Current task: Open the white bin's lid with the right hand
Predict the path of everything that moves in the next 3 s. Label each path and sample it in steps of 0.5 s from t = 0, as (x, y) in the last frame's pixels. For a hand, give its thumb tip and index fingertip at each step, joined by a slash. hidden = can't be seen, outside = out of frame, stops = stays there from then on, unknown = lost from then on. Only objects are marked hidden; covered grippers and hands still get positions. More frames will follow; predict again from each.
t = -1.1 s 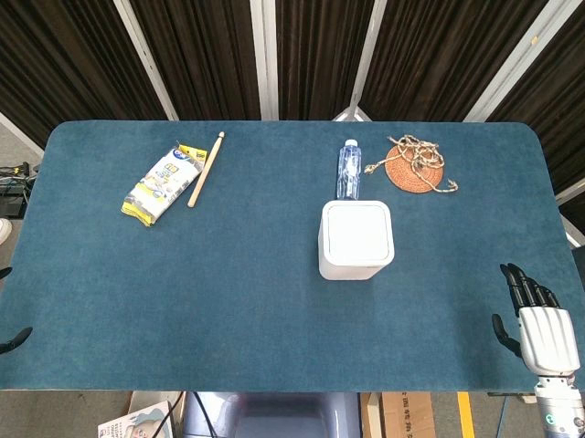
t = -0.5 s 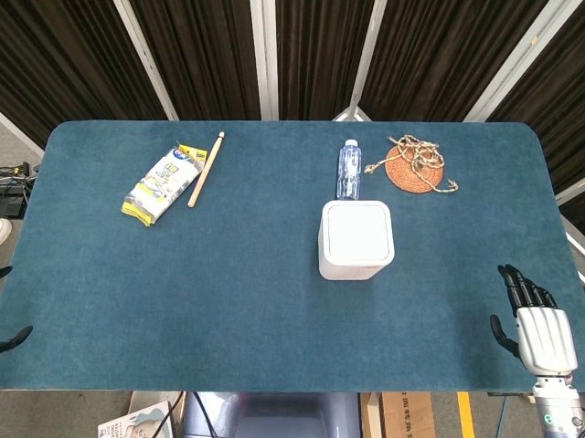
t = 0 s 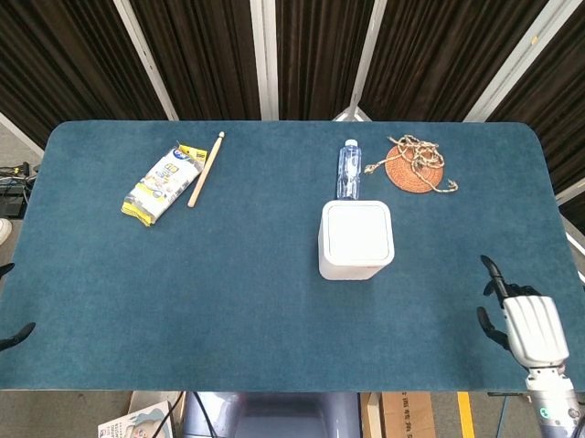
white bin lid: (357, 233) (357, 233) (357, 233) (357, 233) (358, 230) (360, 216) (359, 204)
right robot hand: (480, 308)/(483, 255) (431, 294)/(405, 254) (390, 282)/(366, 249) (382, 282)/(359, 252) (385, 279)/(364, 246) (405, 277)/(396, 228) (469, 299)/(477, 243)

